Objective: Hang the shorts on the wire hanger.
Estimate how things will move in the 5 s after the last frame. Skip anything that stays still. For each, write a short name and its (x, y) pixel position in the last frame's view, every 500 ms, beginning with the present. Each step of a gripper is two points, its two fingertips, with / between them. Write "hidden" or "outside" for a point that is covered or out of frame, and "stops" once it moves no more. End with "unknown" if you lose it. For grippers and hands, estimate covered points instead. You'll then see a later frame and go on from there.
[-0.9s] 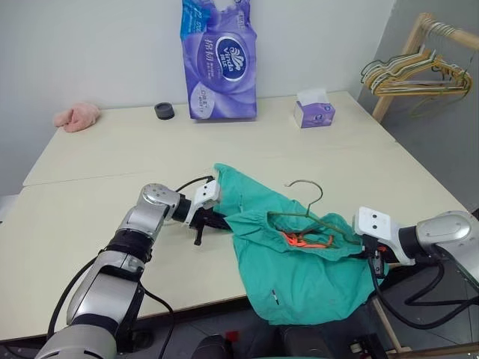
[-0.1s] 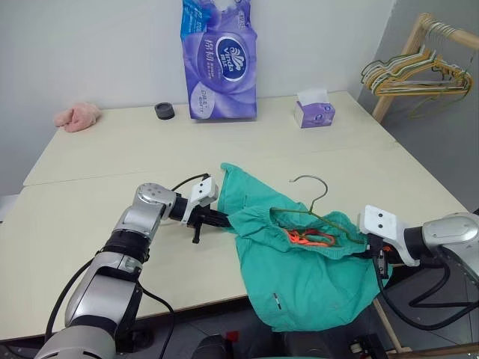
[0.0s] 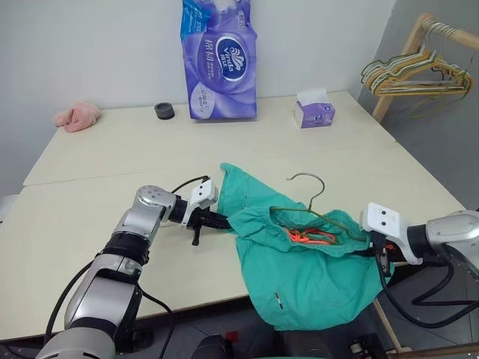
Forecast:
green shorts: (304, 253) (304, 251) (311, 247) (351, 238) (406, 211) (452, 197) (471, 203) (472, 207) (466, 215) (470, 251) (476, 266)
wire hanger: (310, 215) (314, 212) (342, 197) (413, 190) hidden hidden hidden hidden hidden hidden hidden
left gripper: (243, 224)/(242, 227) (243, 208)/(244, 213) (235, 179)/(240, 192) (303, 181)/(307, 200) (371, 158)/(378, 182) (422, 126)/(431, 153) (452, 102)/(460, 132) (465, 95)/(472, 125) (478, 102)/(478, 134) (478, 105)/(478, 139) (452, 111)/(454, 143)
right gripper: (352, 249)/(351, 253) (352, 248)/(351, 252) (358, 241)/(356, 244) (405, 232)/(402, 235) outside outside outside outside outside outside outside

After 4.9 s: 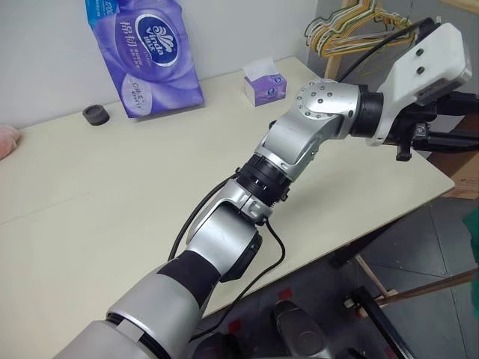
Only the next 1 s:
green shorts: (476, 262) (475, 281) (473, 301)
left gripper: (478, 106)/(478, 142) (345, 129)/(354, 148) (211, 151)/(230, 154)

